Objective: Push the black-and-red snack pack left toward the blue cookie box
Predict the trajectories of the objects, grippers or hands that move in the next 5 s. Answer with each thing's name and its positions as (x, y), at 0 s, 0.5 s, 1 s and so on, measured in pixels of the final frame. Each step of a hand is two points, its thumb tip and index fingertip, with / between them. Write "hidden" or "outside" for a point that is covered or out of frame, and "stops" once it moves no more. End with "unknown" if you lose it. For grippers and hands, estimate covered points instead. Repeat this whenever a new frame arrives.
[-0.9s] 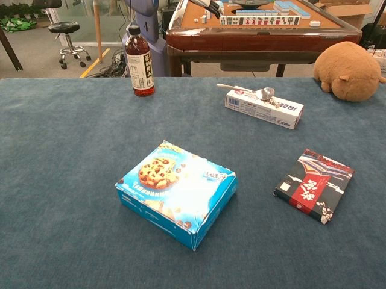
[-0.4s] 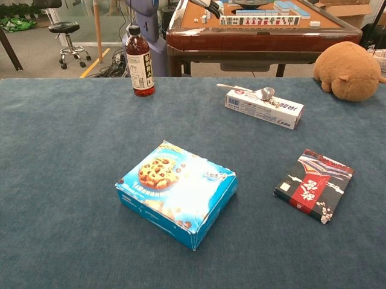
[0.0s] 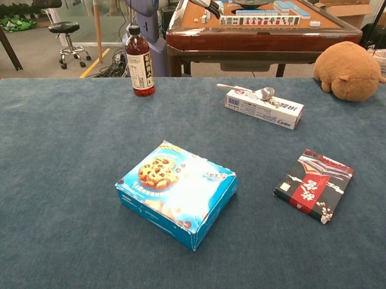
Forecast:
black-and-red snack pack: (314, 185) (314, 185) (314, 185) (314, 185) (314, 185) (312, 184) (301, 177) (291, 172) (289, 171) (285, 169) (271, 162)
five-fingered robot hand: outside outside (385, 175)/(359, 106) (376, 190)/(340, 122) (359, 197)/(321, 132) (345, 195)/(307, 131) (330, 186)/(293, 125) (308, 173)/(278, 114) (318, 175)/(286, 116) (312, 177)/(279, 119) (295, 171)/(265, 114)

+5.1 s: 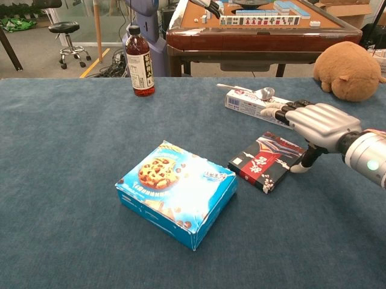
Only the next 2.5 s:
black-and-red snack pack: (268, 161) (249, 152) (237, 146) (232, 144) stops
five-fingered robot hand: (291, 169)/(262, 113) (272, 159)/(245, 105) (257, 154)/(235, 100) (259, 151)/(235, 96) (289, 148)/(258, 85) outside

